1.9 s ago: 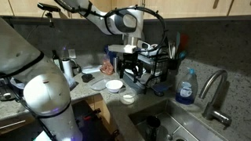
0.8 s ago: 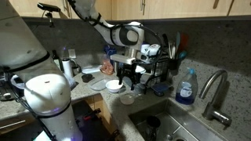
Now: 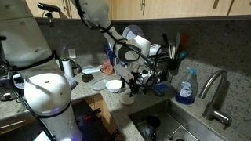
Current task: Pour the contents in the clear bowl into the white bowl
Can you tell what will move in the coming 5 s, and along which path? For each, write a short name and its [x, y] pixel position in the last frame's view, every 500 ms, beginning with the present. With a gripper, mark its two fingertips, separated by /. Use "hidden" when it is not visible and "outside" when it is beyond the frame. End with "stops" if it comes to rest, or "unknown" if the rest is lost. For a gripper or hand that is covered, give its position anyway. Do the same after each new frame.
clear plastic bowl: [127, 96] [127, 96] [127, 96] [127, 96] [127, 96] [128, 94] [129, 91] [129, 85] [127, 80] [124, 78] [122, 77]
gripper: [131, 96]/[123, 88] [130, 96]/[122, 88] [131, 101]/[123, 94] [137, 104]/[129, 96] [136, 104]/[132, 100] [134, 99]/[133, 99] [135, 96]/[135, 95] [136, 88]/[135, 88] [135, 82]/[135, 82] [130, 79]/[129, 78] [127, 76]/[126, 76]

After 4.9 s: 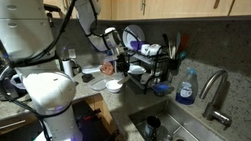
gripper: [127, 76]/[126, 76] [127, 74]/[126, 74] [126, 71]/[126, 72] [126, 71]/[126, 71] [127, 71]/[126, 71] [126, 71]/[126, 71] [125, 70]/[125, 71] [124, 71]/[124, 71] [123, 70]/[123, 71] stops

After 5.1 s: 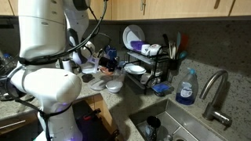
gripper: [121, 69]/[121, 70] [121, 70]/[121, 70] [120, 69]/[120, 70] [119, 66]/[119, 67] [120, 67]/[119, 68] [120, 67]/[120, 67] [119, 69]/[119, 70] [118, 68]/[118, 69] [117, 67]/[117, 68] [116, 66]/[116, 67] [115, 65]/[116, 66]

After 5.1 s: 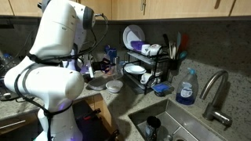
clear plastic bowl: [116, 72] [115, 71] [115, 71] [116, 71] [118, 74] [121, 79] [124, 77] [125, 84] [126, 91] stops
gripper: [115, 65]/[115, 65] [113, 64]/[113, 65] [113, 64]/[113, 65] [113, 64]/[113, 64] [116, 67]/[116, 68] [122, 73]/[122, 74] [124, 71]/[124, 71] [126, 81]/[126, 81] [127, 91]/[127, 91] [126, 94]/[126, 94] [126, 95]/[126, 95]

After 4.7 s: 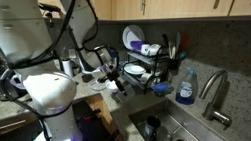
gripper: [126, 95]/[126, 95] [127, 95]/[127, 95] [127, 99]/[127, 98] [126, 99]/[125, 99] [126, 100]/[125, 99] [125, 98]/[125, 98] [126, 99]/[126, 98] [124, 101]/[125, 101] [125, 101]/[125, 101] [123, 101]/[124, 100] [122, 103]/[124, 95]

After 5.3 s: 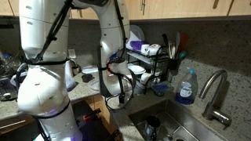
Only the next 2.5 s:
gripper: [123, 102]/[125, 92] [122, 101]/[123, 91] [121, 99]/[121, 89] [118, 98]/[116, 88] [118, 97]/[117, 88] [120, 94]/[118, 84]

